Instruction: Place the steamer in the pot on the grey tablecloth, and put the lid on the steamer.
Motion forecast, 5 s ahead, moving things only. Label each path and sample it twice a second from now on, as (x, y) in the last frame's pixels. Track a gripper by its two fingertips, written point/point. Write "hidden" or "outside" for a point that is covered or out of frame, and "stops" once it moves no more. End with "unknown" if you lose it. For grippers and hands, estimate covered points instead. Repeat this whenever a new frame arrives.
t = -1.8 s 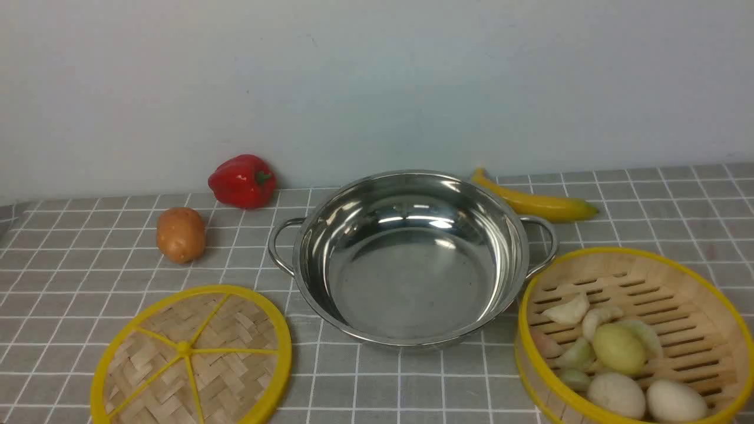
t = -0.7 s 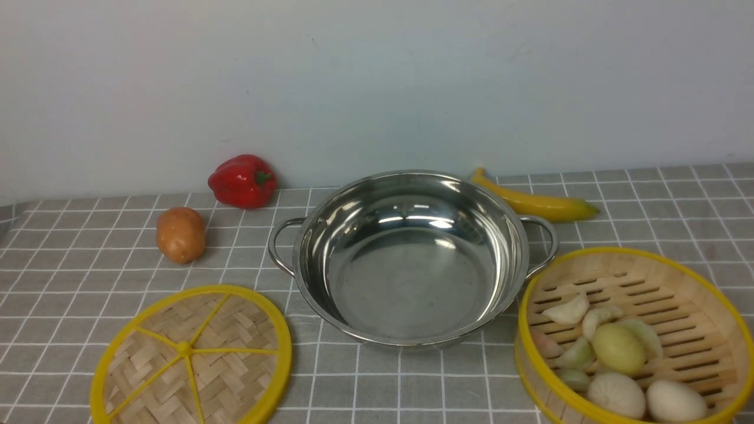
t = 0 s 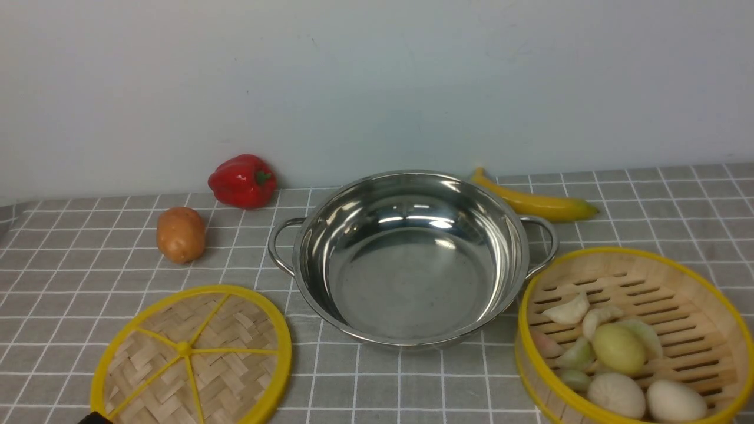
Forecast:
yellow-rimmed bamboo steamer with food: (636, 346) (636, 346) (636, 346) (636, 346) (636, 346) (636, 346) (636, 346) (638, 347) (647, 350) (662, 372) (598, 219)
robot's left gripper: outside outside/(122, 414) outside (32, 267)/(62, 262) (166, 363)/(191, 362) (114, 387)/(142, 385) (110, 384)/(138, 382) (111, 379)/(139, 376) stops
robot's right gripper: outside outside outside outside outside outside (746, 330)/outside (736, 338)/outside (744, 353)/(752, 356) outside (703, 209)/(710, 211)

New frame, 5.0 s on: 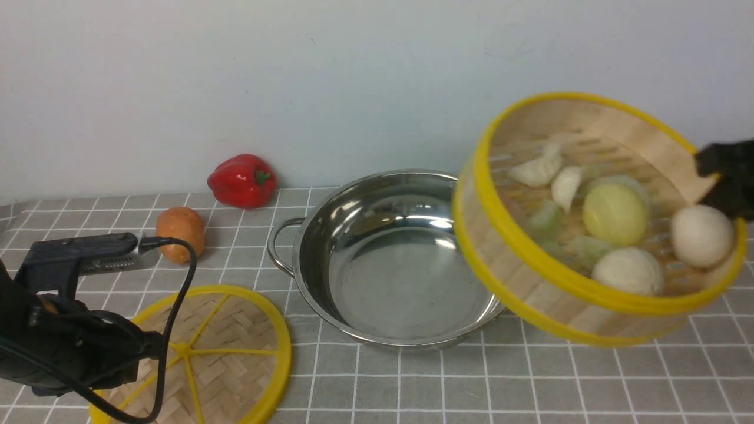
yellow-rimmed bamboo steamer with food: (598, 219) (466, 209) (399, 222) (407, 254) stops
woven bamboo lid with yellow spokes: (191, 363) (191, 363) (191, 363) (191, 363) (191, 363) (191, 363) (191, 363) (191, 363) (189, 363) (175, 337) (178, 229)
robot's left gripper: (114, 379)/(141, 376) (116, 379)/(144, 375) (120, 378)/(147, 374) (120, 378)/(147, 374) (120, 378)/(148, 374) (124, 370)/(152, 366) (148, 351)/(173, 346) (177, 359)/(200, 354) (188, 354)/(205, 350) (161, 323)/(174, 322) (180, 190)/(194, 192)
robot's right gripper: (703, 209)/(710, 211) (480, 154)/(486, 154) (468, 192)/(474, 192) (472, 217)/(478, 217) (472, 217)/(481, 217) (458, 200)/(488, 200) (486, 90)/(522, 87) outside outside outside outside

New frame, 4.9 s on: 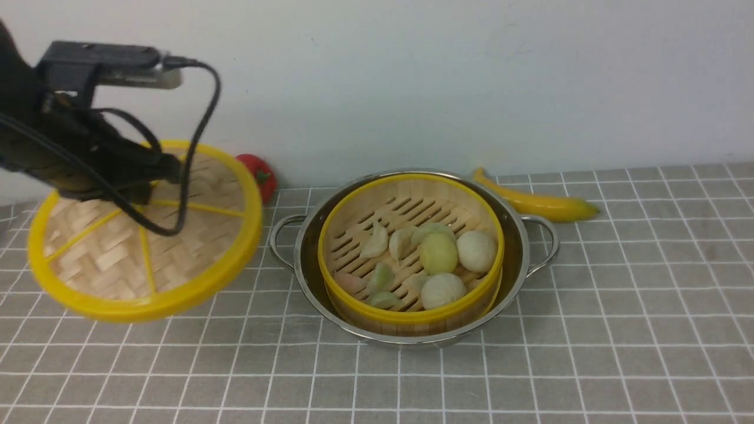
woven bamboo lid with yellow spokes: (146, 231) (381, 217) (407, 234) (405, 244) (409, 243) stops
robot's left gripper: (141, 201)/(155, 202) (398, 192)/(410, 197) (410, 219)/(421, 225) (412, 214)/(423, 220) (414, 215)/(425, 220) (413, 216)/(425, 221) (416, 217)/(427, 222) (415, 225)/(426, 230) (415, 225)/(426, 230) (414, 224)/(426, 230) (391, 190)/(441, 213)

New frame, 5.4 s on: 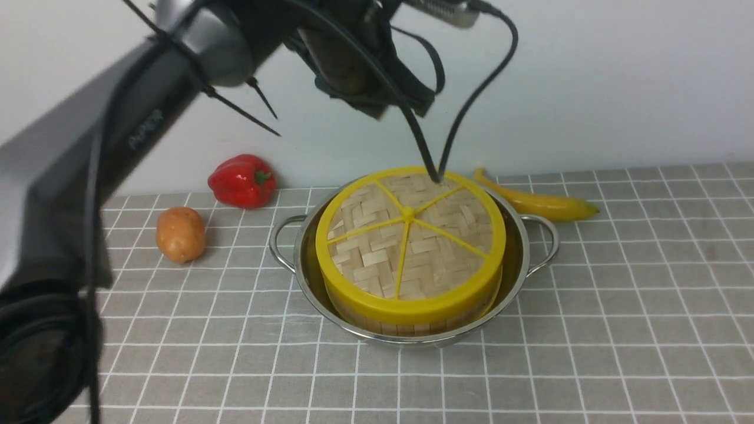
robot's left gripper: (369, 107)/(384, 115) outside (97, 256)/(97, 256) (25, 286)/(27, 288) outside outside outside stops

